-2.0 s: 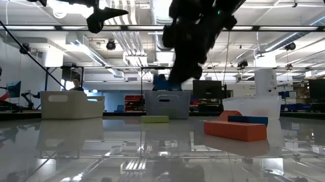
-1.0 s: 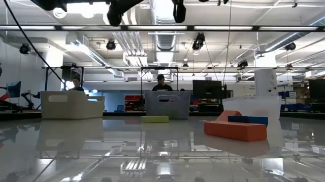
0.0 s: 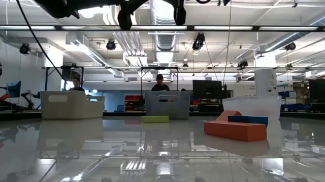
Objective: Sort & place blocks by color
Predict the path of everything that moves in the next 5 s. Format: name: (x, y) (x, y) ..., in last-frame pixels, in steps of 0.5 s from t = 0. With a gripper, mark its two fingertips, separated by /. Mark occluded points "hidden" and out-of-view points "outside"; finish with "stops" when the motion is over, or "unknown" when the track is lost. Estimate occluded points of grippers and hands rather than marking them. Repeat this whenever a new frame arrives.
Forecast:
blue notched block: hidden hidden (143, 15) (110, 72) (87, 91) hidden hidden hidden hidden hidden hidden
robot's left gripper: outside outside (151, 9)/outside (102, 80)/(108, 76) (82, 93)/(88, 92) (77, 102)/(86, 101) (82, 91)/(91, 89) (98, 61)/(104, 56) (102, 47)/(107, 41) stops
robot's right gripper: outside outside/(150, 1) (157, 7)/(160, 24) (178, 27)/(183, 39) (178, 27)/(183, 39) (178, 27)/(183, 39) (179, 17)/(186, 33) (248, 28)/(265, 40) outside outside outside

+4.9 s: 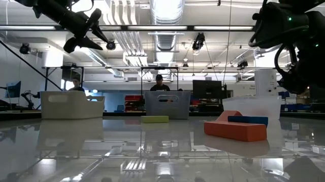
green rectangular block: hidden hidden (277, 90) (180, 61) (162, 82) (160, 91) (161, 100) (164, 107) stops
robot's left gripper: (102, 48)/(107, 42) (102, 48)/(107, 42) (102, 48)/(107, 42) (104, 45)/(109, 38) (104, 41)/(109, 34) (104, 40)/(108, 33) (104, 41)/(108, 34) (106, 39)/(110, 32) (114, 32)/(117, 23) (76, 38)/(83, 24) outside
robot's right gripper: outside outside (256, 84)/(263, 87) (176, 55)/(181, 59) (159, 76)/(164, 78) (158, 86)/(162, 87) (156, 86)/(164, 89) (159, 77)/(166, 80) (170, 48)/(175, 52) (182, 32)/(186, 37) (179, 39)/(183, 43)

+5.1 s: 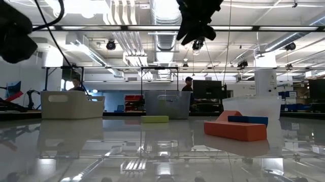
small red block: hidden hidden hidden hidden hidden hidden hidden hidden hidden (158, 1) (211, 59)
robot's left gripper: outside outside outside outside outside (84, 27)/(85, 23) outside outside outside outside outside
robot's right gripper: (179, 41)/(182, 45) (178, 42)/(181, 45) (178, 42)/(181, 45) (178, 42)/(181, 45) (178, 42)/(181, 45) (159, 15)/(160, 20) outside outside outside (152, 3)/(152, 6) (240, 81)/(241, 81)

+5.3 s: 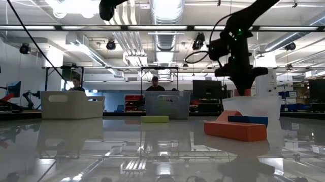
robot's left gripper: outside (137, 19)/(140, 6) (136, 62)/(139, 56) (147, 94)/(149, 92) (151, 107)/(153, 106) (149, 120)/(152, 120) (149, 120)/(150, 120) (157, 65)/(157, 65) (146, 13)/(146, 13) outside outside
robot's right gripper: (244, 97)/(246, 96) (243, 102)/(249, 101) (226, 77)/(231, 77) (218, 58)/(223, 60) (217, 57)/(221, 59) (217, 57)/(221, 59) (216, 56)/(220, 58) (196, 26)/(199, 31) (170, 7)/(173, 14) (175, 64)/(178, 66) (164, 92)/(172, 95)

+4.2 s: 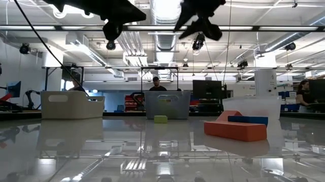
flat green block: (160, 119) (160, 119) (160, 119) (160, 119) (162, 118) (163, 113) (164, 107) (166, 101) (164, 116) stops
robot's left gripper: (145, 18)/(145, 18) outside outside outside outside outside outside outside outside outside outside
robot's right gripper: (175, 34)/(179, 39) (176, 79)/(179, 80) (161, 105)/(175, 108) (154, 121)/(174, 121) (160, 120)/(169, 121) (159, 63)/(166, 67) (165, 84)/(171, 86) (165, 90)/(174, 93) (170, 63)/(179, 69) (193, 14)/(198, 27) (229, 10)/(223, 27)

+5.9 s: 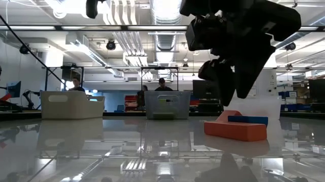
red triangular block: (229, 118) (228, 118) (225, 118) (220, 104) (215, 91) (225, 83) (242, 95) hidden hidden hidden hidden
robot's left gripper: outside outside outside outside outside outside outside outside (125, 1)/(125, 1) outside outside
robot's right gripper: (241, 96)/(227, 104) (239, 111)/(227, 117) (231, 116)/(222, 121) (231, 116)/(225, 119) (213, 88)/(215, 91) (220, 78)/(225, 80) (242, 96)/(248, 97) (236, 90)/(244, 91) (220, 53)/(227, 58) (236, 31)/(240, 40) (237, 25)/(240, 33)

